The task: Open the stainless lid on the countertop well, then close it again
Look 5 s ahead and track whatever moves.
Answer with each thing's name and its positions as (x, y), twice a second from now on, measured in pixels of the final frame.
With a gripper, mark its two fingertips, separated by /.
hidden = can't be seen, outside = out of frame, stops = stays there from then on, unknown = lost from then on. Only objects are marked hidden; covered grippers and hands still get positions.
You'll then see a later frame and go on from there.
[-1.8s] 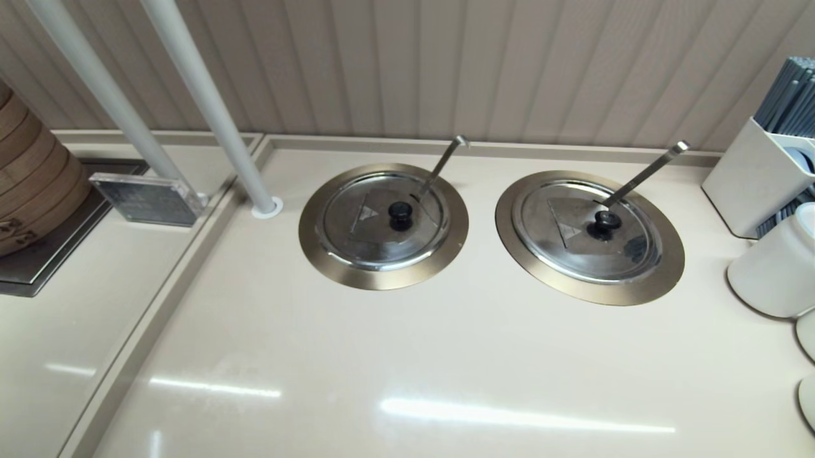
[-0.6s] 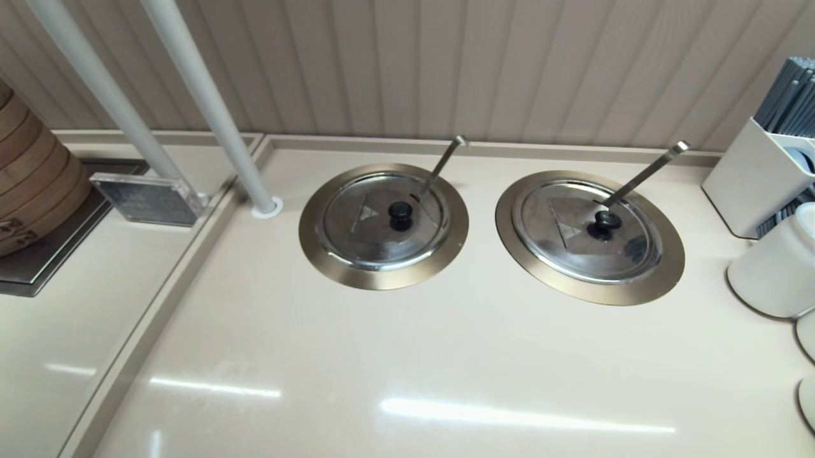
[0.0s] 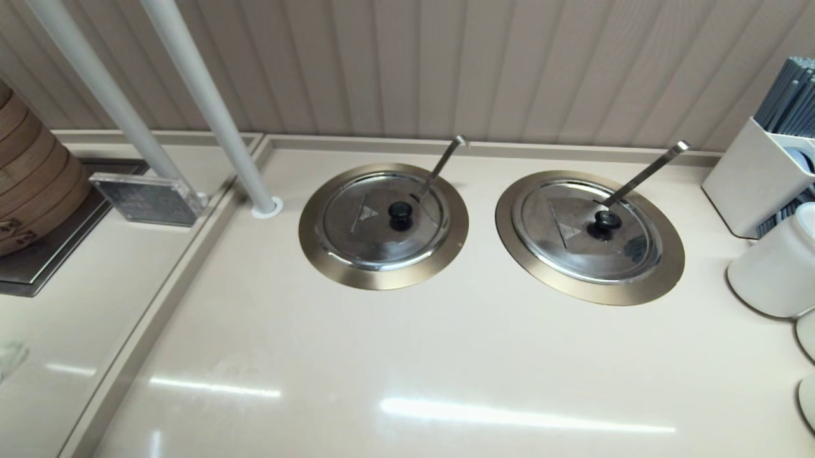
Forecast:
robot's left gripper: (16, 343)/(20, 344) (191, 184)/(222, 183) (280, 165)/(336, 161) (334, 163)/(395, 161) (362, 185)/(422, 183) (373, 202)/(428, 200) (373, 213)/(427, 213) (366, 216)/(417, 218) (358, 211)/(410, 216) (355, 206)/(407, 210) (352, 196)/(406, 199)

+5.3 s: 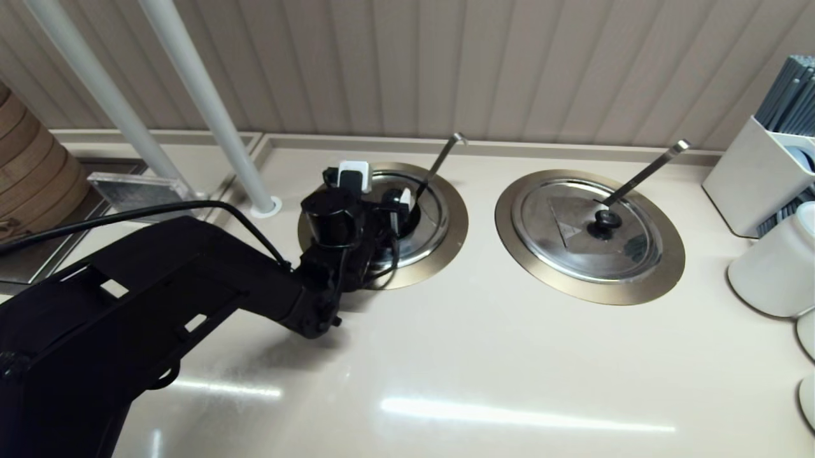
hinged stainless lid with black knob: (379, 207) (372, 204) (361, 199) (358, 198) (368, 202) (379, 209) (387, 215) (387, 214) (386, 214) (382, 210) (374, 205)
robot's left gripper: (349, 189)/(404, 191) (329, 174)/(386, 174) (305, 158)/(364, 156) (284, 145)/(345, 143) (259, 125)/(323, 122) (303, 139)/(366, 134) (358, 187)/(415, 189) (375, 203)/(429, 206) (367, 202)/(421, 208) (357, 190)/(412, 195) (342, 173)/(399, 177)

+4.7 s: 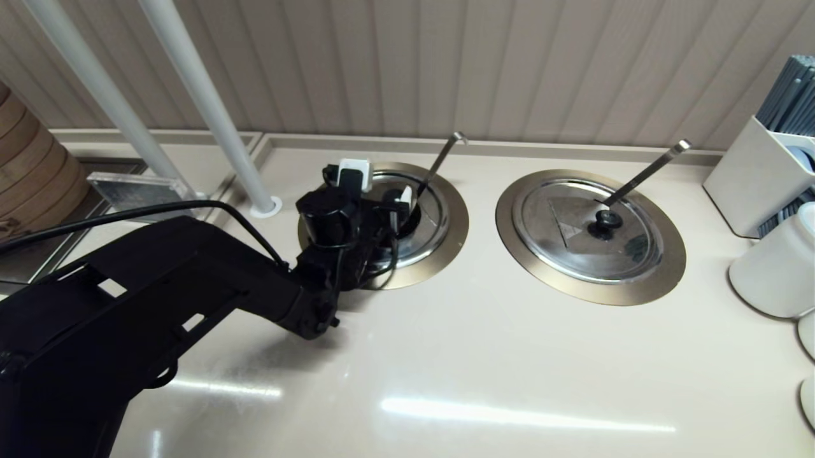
hinged stainless lid with black knob: (379, 207) (371, 203) (359, 198) (352, 196) (337, 200) (327, 204) stops
robot's left gripper: (354, 184)/(410, 189) (332, 170)/(390, 173) (304, 157)/(362, 158) (284, 152)/(344, 152) (258, 131)/(322, 130) (266, 114)/(333, 109) (324, 150)/(385, 154) (375, 165)/(428, 175) (396, 175)/(444, 186) (401, 181)/(447, 191) (413, 177)/(431, 181)

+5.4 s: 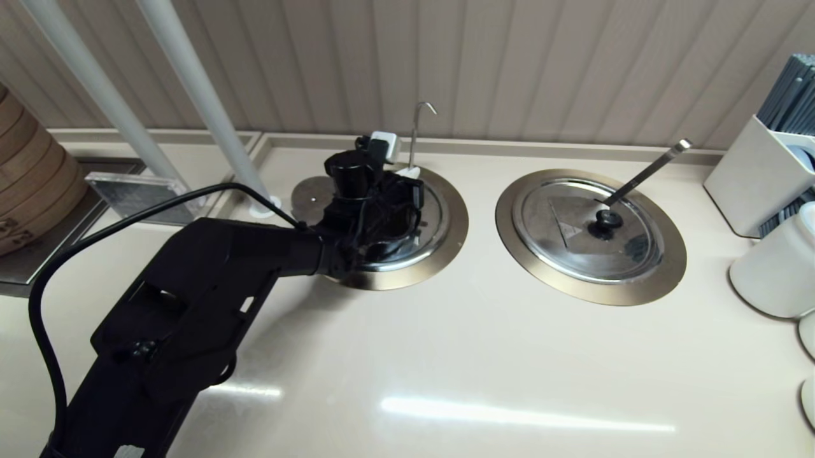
steel ladle with hooked handle: (409, 186) (409, 182) (396, 179) (379, 163) (383, 162) (383, 166) (374, 171) (383, 165) (378, 174) (372, 177) (391, 179)
robot's left gripper: (418, 168)/(420, 169) (418, 167)/(420, 167) (403, 164)/(405, 164) (383, 138)/(385, 138) (384, 124)/(387, 124) (388, 146)/(390, 146) (374, 139)/(376, 139) (394, 143)/(396, 143) (381, 155)/(383, 155) (378, 142)/(381, 142) (401, 160)/(404, 160)

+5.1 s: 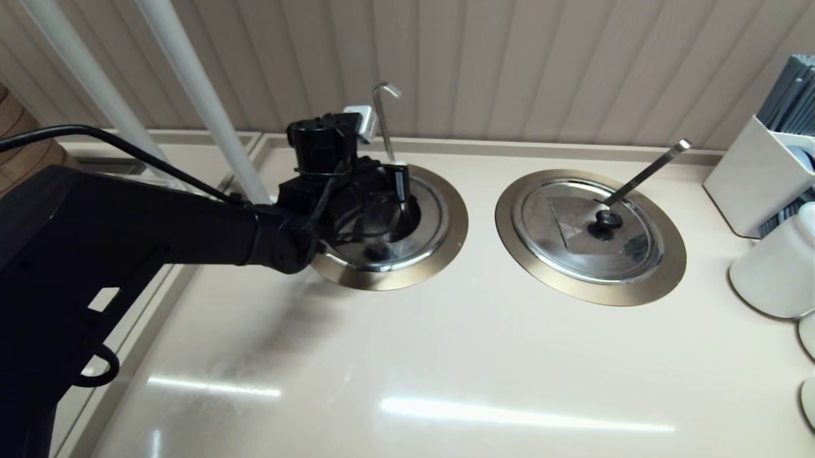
steel ladle with hooked handle: (396, 179) (374, 182) (377, 180) (394, 183) (396, 185) (399, 186) (401, 187) (405, 187) (413, 190) (415, 196) (416, 201)
robot's left gripper: (401, 162)/(404, 163) (377, 158)/(379, 159) (385, 159)/(387, 159) (399, 163)/(401, 163) (405, 169)/(407, 169) (407, 172)/(410, 172) (408, 174)/(410, 174) (403, 173)/(414, 174) (391, 169)/(427, 172) (382, 174)/(428, 176) (382, 190)/(433, 194)

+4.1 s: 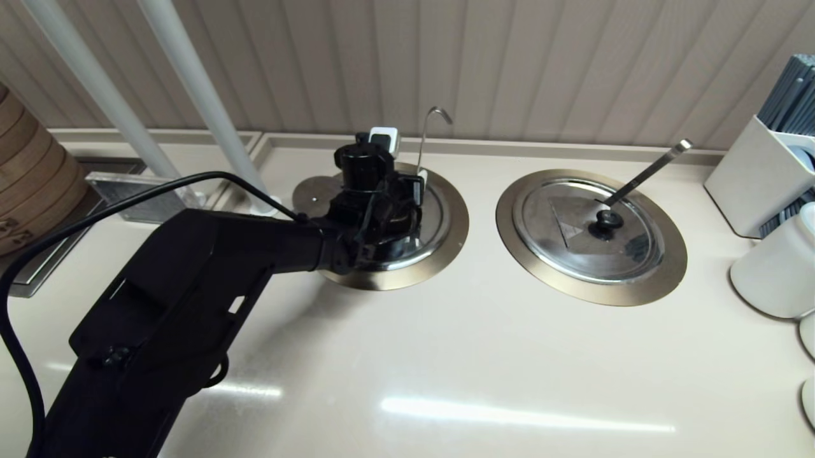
robot's left gripper: (389, 168)/(427, 171) (381, 175)/(428, 178) (383, 191)/(435, 195) (379, 175)/(432, 178) (384, 171)/(433, 174) (376, 175)/(423, 178) (371, 174)/(418, 177) (377, 175)/(426, 178) (382, 177)/(431, 180) (379, 190)/(428, 194) (380, 197)/(428, 203)

